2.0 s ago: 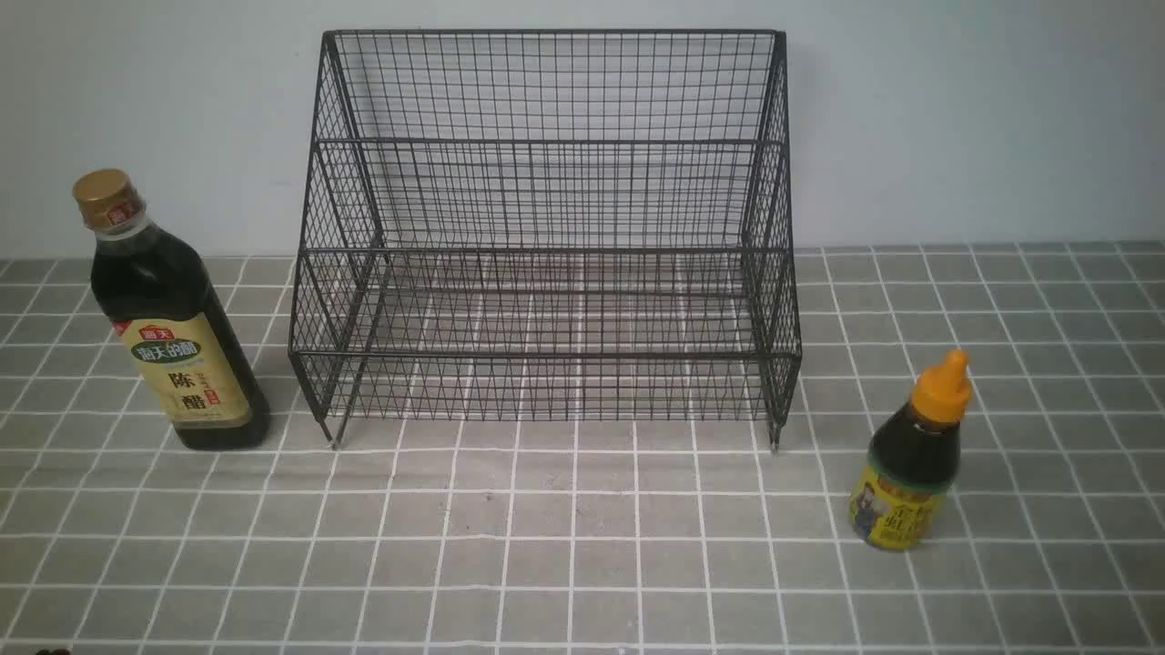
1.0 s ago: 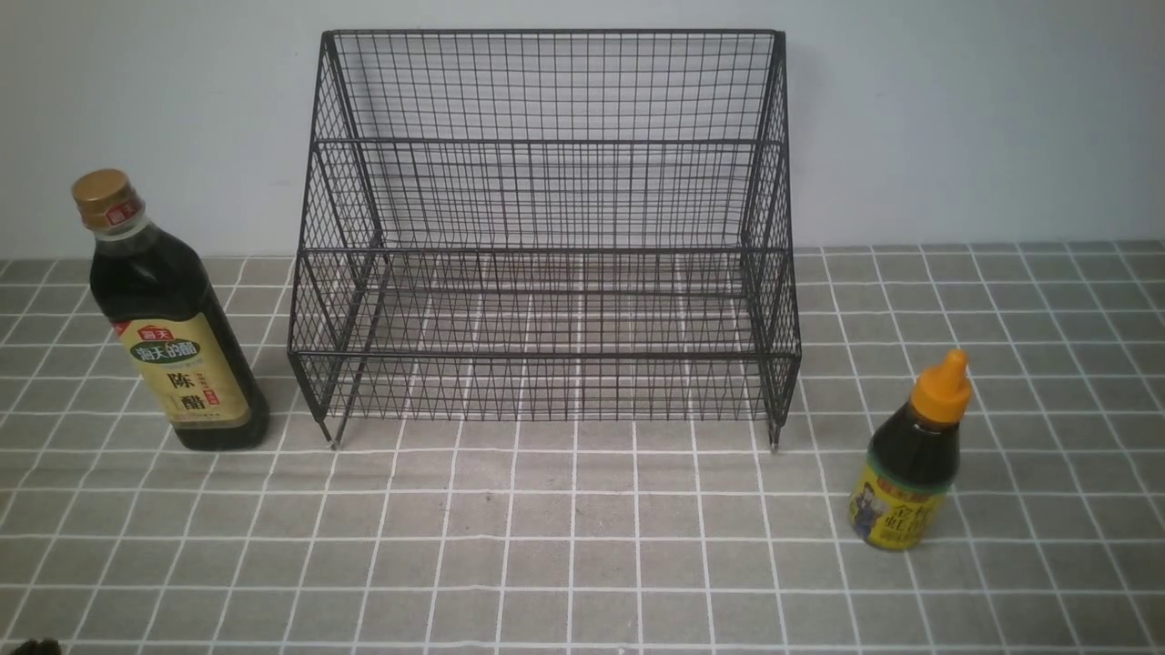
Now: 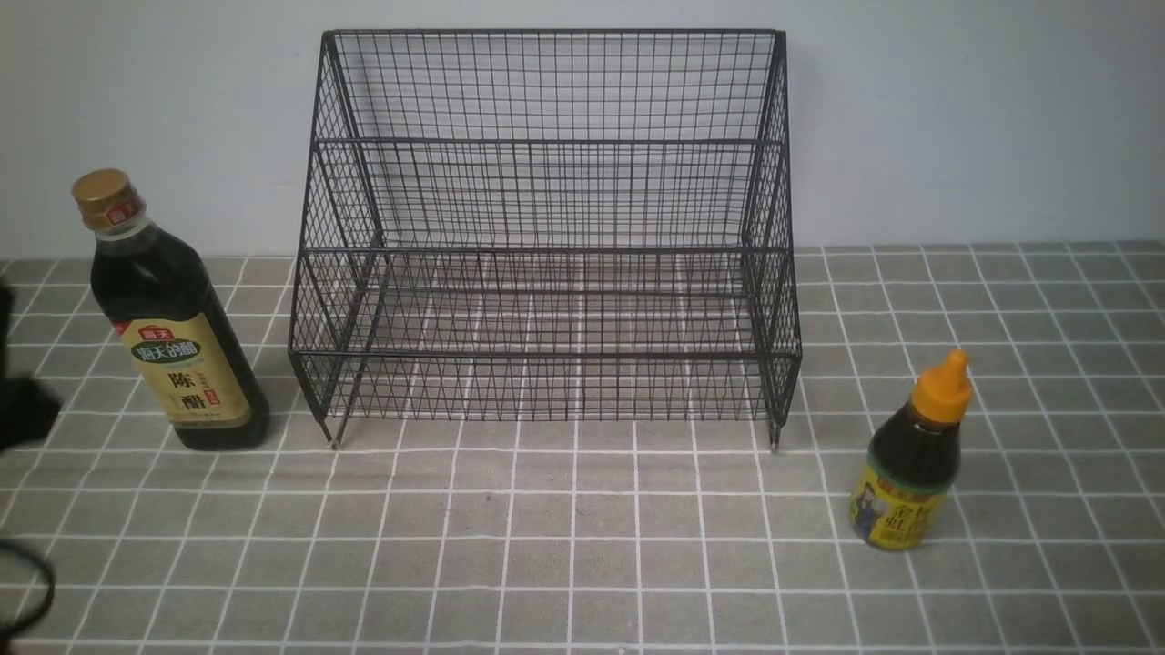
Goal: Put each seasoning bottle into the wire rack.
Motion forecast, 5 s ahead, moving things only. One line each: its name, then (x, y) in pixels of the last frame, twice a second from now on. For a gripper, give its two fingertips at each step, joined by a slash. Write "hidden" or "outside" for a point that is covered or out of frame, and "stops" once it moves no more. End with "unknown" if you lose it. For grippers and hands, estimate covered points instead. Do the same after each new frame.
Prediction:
large dark vinegar bottle: (175, 322) (180, 323) (185, 325) (217, 274) (289, 143) (359, 102) (386, 186) (408, 211) stops
robot's left gripper: outside outside/(116, 118) (104, 205)/(189, 190) (54, 76)/(111, 68) outside outside (359, 21)/(402, 19) (369, 63)/(434, 68) outside (123, 232)/(123, 232) outside

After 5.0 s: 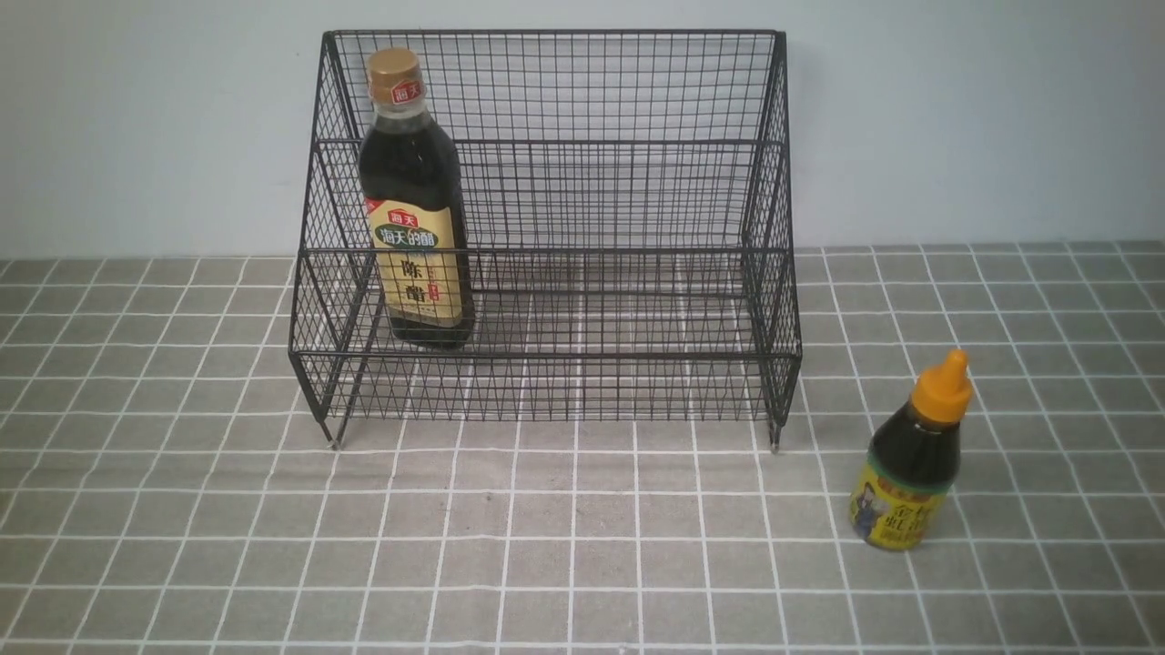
small orange-capped sauce bottle: (912, 458) (912, 458) (912, 458) (912, 458) (912, 458) (912, 458) (912, 458) (912, 458) (912, 458) (916, 424) (901, 291)
robot's right gripper: outside outside outside outside outside outside outside outside (938, 378)/(1028, 359) (920, 420)/(963, 411) (933, 190)/(980, 174)

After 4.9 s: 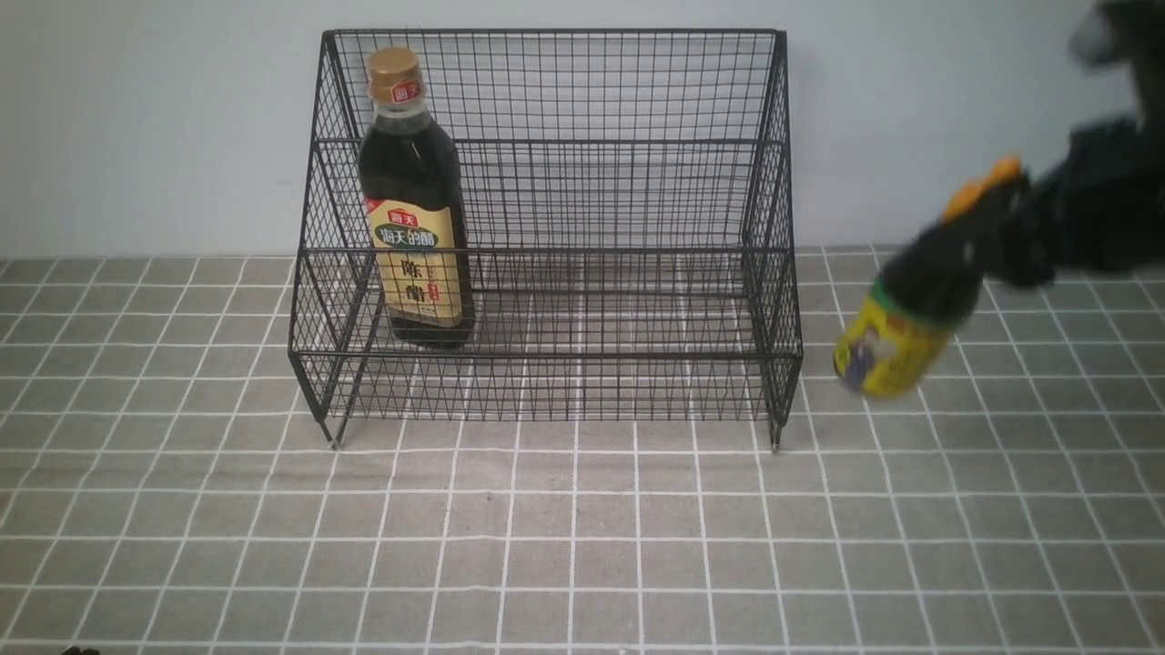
small orange-capped sauce bottle: (923, 291) (814, 288) (704, 286) (702, 310) stops
robot's right gripper: (932, 264)/(978, 250) (741, 136)/(781, 113) (690, 248)/(723, 226) (690, 294)/(729, 270) (748, 179)/(804, 147) outside outside outside outside stops

